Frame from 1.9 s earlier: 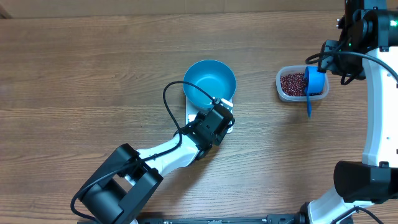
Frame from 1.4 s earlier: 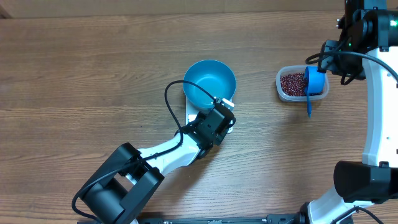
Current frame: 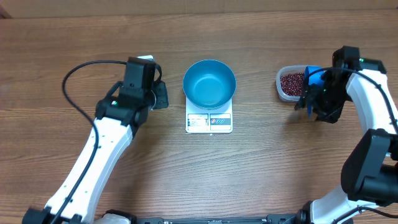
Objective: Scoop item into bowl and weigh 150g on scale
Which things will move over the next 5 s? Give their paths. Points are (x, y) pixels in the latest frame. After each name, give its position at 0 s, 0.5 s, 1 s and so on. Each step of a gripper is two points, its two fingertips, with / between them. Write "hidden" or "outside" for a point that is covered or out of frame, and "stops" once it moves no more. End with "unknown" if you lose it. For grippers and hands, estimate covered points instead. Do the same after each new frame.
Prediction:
blue measuring scoop: (313, 85) (313, 85) (313, 85) (313, 85) (312, 83) (312, 82) hidden hidden hidden (316, 85) (319, 68)
robot's left gripper: (155, 91)/(158, 90) (157, 96)/(162, 95) (157, 96)/(163, 95) (155, 96)/(165, 95) (147, 85)/(169, 83) (133, 83)/(164, 78) stops
robot's right gripper: (296, 108)/(315, 118) (300, 104)/(310, 108) (307, 107)/(310, 108) (312, 107)/(312, 107) (317, 103)/(317, 103) (317, 100)/(317, 100) (318, 99)/(319, 99) (324, 107)/(324, 107) (314, 110)/(322, 107) (318, 104)/(318, 104) (326, 89)/(326, 89)

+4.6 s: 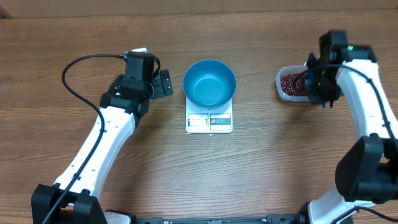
blue measuring scoop: (318, 80) (320, 65) (320, 50) (304, 77) (302, 83) (304, 84) (308, 84) stops
robot's right gripper: (321, 98)/(321, 98) (323, 91)/(323, 91) (320, 69)/(320, 69) (302, 94)/(302, 94) (299, 99)/(299, 99) (287, 94)/(317, 99) (313, 69)/(348, 77) (350, 75)/(372, 99) (322, 109)/(326, 129) (313, 118)/(312, 127) (308, 110)/(309, 116)

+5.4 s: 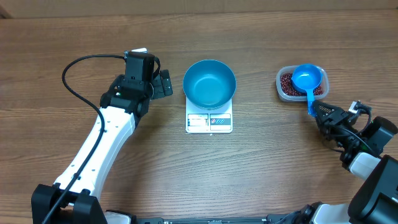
blue measuring scoop: (307, 83) (305, 82) (304, 81) (303, 81) (302, 83) (298, 85) (297, 85) (295, 86) (295, 86) (297, 85) (298, 83)
robot's right gripper: (313, 103)/(313, 108) (310, 96)/(309, 101) (306, 91)/(306, 96) (308, 86)/(307, 92) (304, 89)/(302, 96) (292, 93)/(290, 102) (291, 90)/(290, 101) (288, 92)/(287, 107) (281, 100)/(283, 117) (279, 95)/(280, 101) (286, 87)/(285, 92)

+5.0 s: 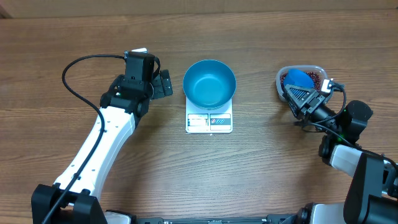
blue measuring scoop: (298, 83) (301, 84) (305, 84) (306, 84) (304, 84) (302, 80) (305, 74) (309, 76) (314, 79) (309, 84) (308, 85)
robot's left gripper: (133, 83)/(164, 78) (133, 83)/(164, 78) (133, 83)/(164, 78) (133, 83)/(164, 78) (133, 83)/(164, 78) (133, 83)/(164, 78) (133, 83)/(164, 78) (133, 83)/(164, 78) (133, 83)/(164, 78) (133, 82)/(164, 77) (143, 91)/(173, 88)
robot's right gripper: (286, 87)/(285, 92) (302, 79)/(299, 87) (323, 78)/(317, 88) (322, 80)/(317, 91) (314, 86)/(313, 89) (310, 87)/(310, 87) (314, 81)/(314, 81) (346, 69)/(346, 69) (324, 77)/(324, 77) (310, 81)/(310, 81) (312, 81)/(312, 81)

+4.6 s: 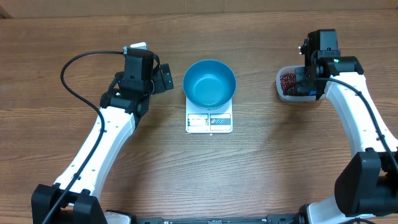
robot's left gripper: (134, 77)/(164, 71) (147, 96)/(178, 96) (181, 121)/(210, 129) (185, 133)/(213, 138) (183, 129)/(212, 136) stops
robot's right gripper: (311, 81)/(311, 81) (312, 80)/(312, 80) (311, 81)/(311, 81) (311, 81)/(311, 81) (311, 82)/(311, 82) (313, 80)/(313, 80) (316, 80)/(316, 80) (311, 88)/(311, 88) (296, 98)/(296, 98) (288, 98)/(288, 98) (301, 91)/(301, 91)

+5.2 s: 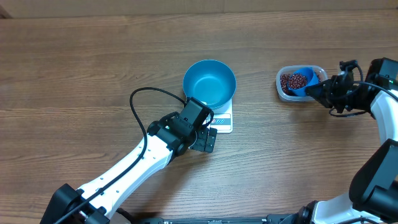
blue measuring scoop: (305, 83) (320, 84) (333, 67) (293, 70) (254, 74) (215, 78) hidden hidden (299, 67) (309, 83) hidden
robot's right gripper: (306, 91)/(306, 91) (321, 94)/(321, 94) (336, 74)/(336, 74) (266, 68)/(266, 68) (226, 69)/(226, 69) (217, 65)/(217, 65) (217, 66)/(217, 66) (254, 65)/(254, 65) (308, 67)/(308, 67) (310, 81)/(310, 81) (302, 88)/(302, 88)

